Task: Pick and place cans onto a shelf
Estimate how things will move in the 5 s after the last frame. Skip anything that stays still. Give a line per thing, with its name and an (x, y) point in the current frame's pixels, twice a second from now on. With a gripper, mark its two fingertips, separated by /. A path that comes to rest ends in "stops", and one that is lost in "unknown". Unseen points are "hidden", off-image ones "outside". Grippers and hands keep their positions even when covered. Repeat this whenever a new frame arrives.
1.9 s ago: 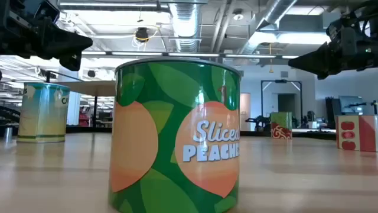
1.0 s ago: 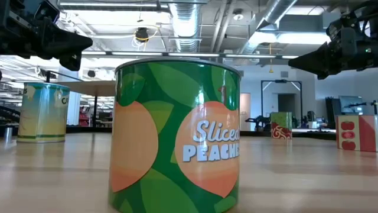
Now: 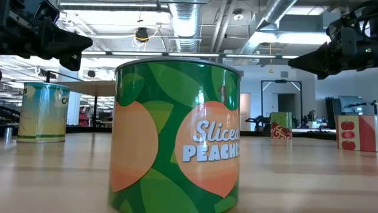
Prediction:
robot's left gripper: (90, 42)/(90, 42) (90, 42)/(90, 42) (90, 36)/(90, 36) (89, 30)/(89, 30) (99, 26)/(99, 26) (111, 19)/(111, 19) outside (166, 38)/(164, 37) (186, 73)/(182, 75) (187, 100)/(182, 106) (184, 100)/(183, 100)

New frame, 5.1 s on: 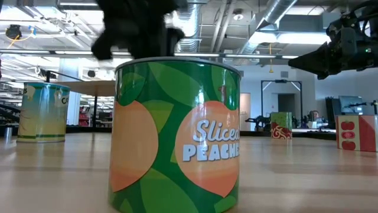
pink mixed fruit can: hidden (138, 24) (125, 41) (116, 63) (115, 73) (115, 78) stops
robot's left gripper: (182, 85)/(182, 85) outside (129, 27)/(129, 27) (123, 53)/(123, 53) (121, 70)/(121, 70) (123, 70)/(123, 70) (122, 70)/(124, 70) (121, 69)/(123, 69) (128, 54)/(131, 53) (137, 35)/(137, 34) (109, 39)/(109, 39)

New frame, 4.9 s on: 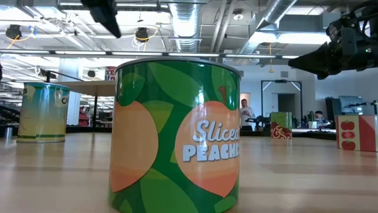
teal and yellow corn can: (43, 112) (43, 112) (43, 112) (43, 112) (44, 112) (45, 112) (48, 112) (54, 103) (103, 67) (134, 55) (134, 67)
robot's left gripper: (119, 37)/(119, 37) (63, 54)/(62, 53) (48, 74)/(42, 72) (46, 85)/(39, 85) (45, 84)/(42, 84) (50, 84)/(44, 84) (48, 92)/(42, 93) (56, 67)/(55, 67) (120, 4)/(120, 4) (136, 45)/(136, 45) (139, 58)/(139, 58)

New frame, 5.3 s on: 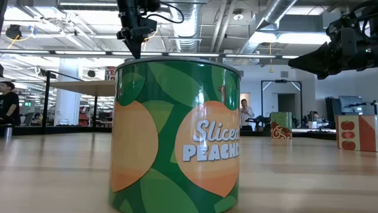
red and cream tomato can: (358, 133) (358, 133) (358, 133) (358, 133) (358, 133) (358, 133) (358, 133) (358, 133) (358, 133) (334, 121) (263, 88)
robot's left gripper: (138, 60)/(138, 60) (139, 60)/(139, 60) (141, 48)/(142, 48) (155, 6)/(155, 5) (131, 39)/(131, 39) (122, 47)/(122, 47) (122, 31)/(122, 31) (124, 34)/(124, 34) (124, 43)/(124, 43) stops
robot's right gripper: (289, 63)/(289, 64) (289, 63)/(289, 64) (289, 63)/(289, 64) (289, 63)/(289, 64) (289, 63)/(289, 64) (291, 39)/(290, 41) (297, 76)/(297, 76) (336, 84)/(334, 89) (360, 112)/(355, 113) (353, 124)/(352, 123) (250, 59)/(250, 60)

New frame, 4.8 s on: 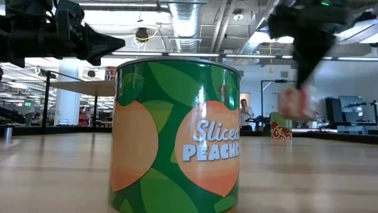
red and cream tomato can: (297, 104) (211, 66) (171, 62) hidden hidden hidden hidden hidden hidden hidden hidden
robot's right gripper: (294, 88)/(294, 89) (200, 35)/(200, 35) (169, 60)/(169, 60) (163, 70)/(163, 69) (161, 70)/(161, 70) (161, 70)/(161, 69) (159, 66)/(160, 64) (168, 71)/(168, 71) (163, 75)/(164, 75) (177, 51)/(177, 51) (196, 46)/(196, 46)

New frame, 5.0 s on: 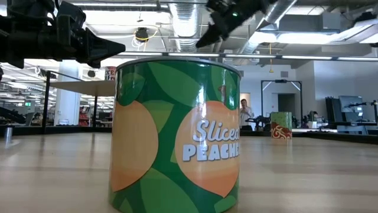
robot's right gripper: (196, 46)/(196, 46) (224, 84)/(224, 84) (224, 120)/(227, 119) (226, 132)/(227, 130) (224, 101)/(224, 101) (196, 48)/(197, 49) (178, 67)/(178, 67) (176, 73)/(177, 73) stops

